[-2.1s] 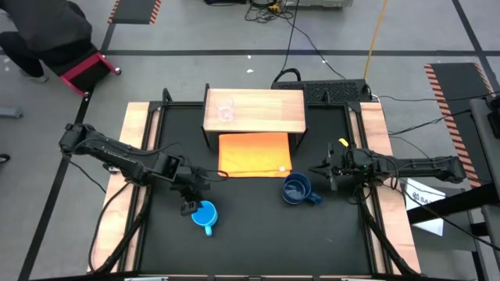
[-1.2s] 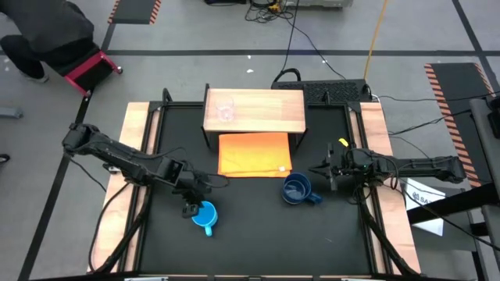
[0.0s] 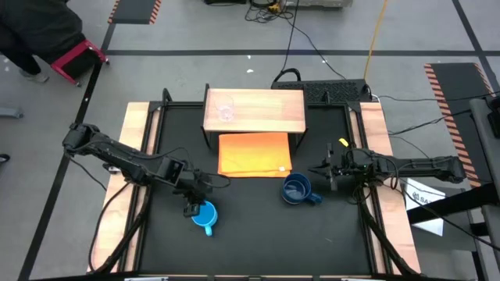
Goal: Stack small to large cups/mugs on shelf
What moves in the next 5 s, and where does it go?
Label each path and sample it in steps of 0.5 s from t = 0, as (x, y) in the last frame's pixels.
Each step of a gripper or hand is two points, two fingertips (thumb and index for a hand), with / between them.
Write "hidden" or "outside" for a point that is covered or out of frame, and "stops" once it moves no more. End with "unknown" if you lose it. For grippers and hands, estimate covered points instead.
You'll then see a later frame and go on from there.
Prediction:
light blue mug: (205, 215) (204, 215) (208, 212) (207, 195) (212, 192) (214, 185) (210, 173) (211, 164) (213, 156) (218, 151) (228, 142)
left gripper: (205, 205)/(205, 201) (205, 202)/(205, 200) (209, 200)/(209, 197) (204, 183)/(204, 180) (206, 179)/(207, 177) (207, 173)/(207, 171) (199, 164)/(199, 161) (200, 157)/(199, 154) (202, 149)/(201, 146) (205, 143)/(205, 140) (217, 133)/(216, 130)

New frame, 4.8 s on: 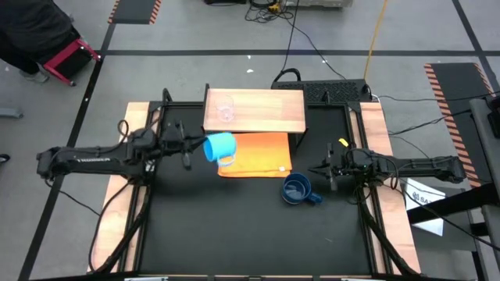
light blue mug: (220, 148) (240, 133) (245, 116) (248, 108) (250, 98) (254, 89) (252, 94) (251, 104) (248, 110) (248, 112) (249, 115)
left gripper: (208, 139)/(207, 136) (230, 123)/(230, 120) (236, 105)/(236, 102) (242, 97)/(243, 94) (245, 85)/(247, 83) (249, 76)/(251, 73) (249, 80)/(251, 78) (250, 92)/(252, 89) (248, 98)/(250, 94) (249, 100)/(251, 97) (250, 103)/(252, 100)
human hand: outside outside outside outside outside outside outside (193, 273)/(198, 264) (198, 276)/(203, 268) (205, 275)/(209, 268) (211, 275)/(215, 269)

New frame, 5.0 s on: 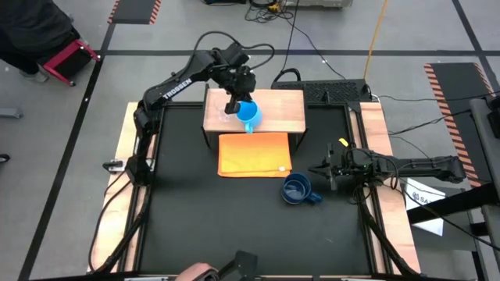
human hand: (211, 275)/(215, 269) (216, 273)/(219, 268) (218, 273)/(220, 268) (221, 273)/(217, 270) (223, 272)/(216, 269) (222, 272)/(217, 267) (222, 270)/(218, 264) (223, 268)/(217, 264) (225, 266)/(216, 264) (227, 267)/(218, 265) (230, 271)/(221, 268)

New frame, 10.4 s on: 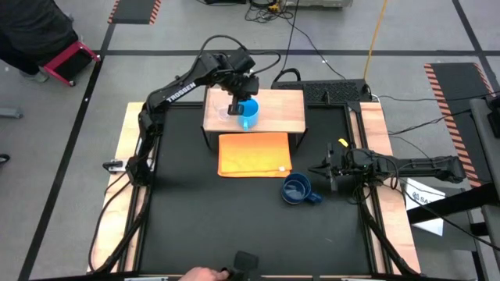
left gripper: (249, 100)/(251, 97) (250, 100)/(252, 97) (251, 100)/(252, 97) (251, 100)/(253, 97) (251, 101)/(253, 96) (251, 102)/(253, 96) (250, 103)/(253, 94) (249, 103)/(253, 92) (244, 105)/(248, 95) (236, 108)/(241, 100) (228, 111)/(233, 106)

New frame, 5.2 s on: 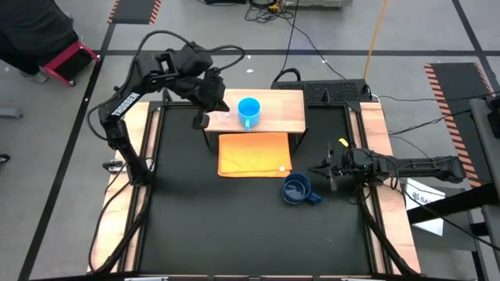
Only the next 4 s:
left gripper: (225, 112)/(230, 108) (219, 104)/(222, 101) (212, 97)/(214, 94) (195, 106)/(196, 103) (182, 116)/(183, 114) (189, 131)/(190, 129) (196, 144)/(196, 142) (199, 151)/(199, 148) (199, 154)/(199, 151)

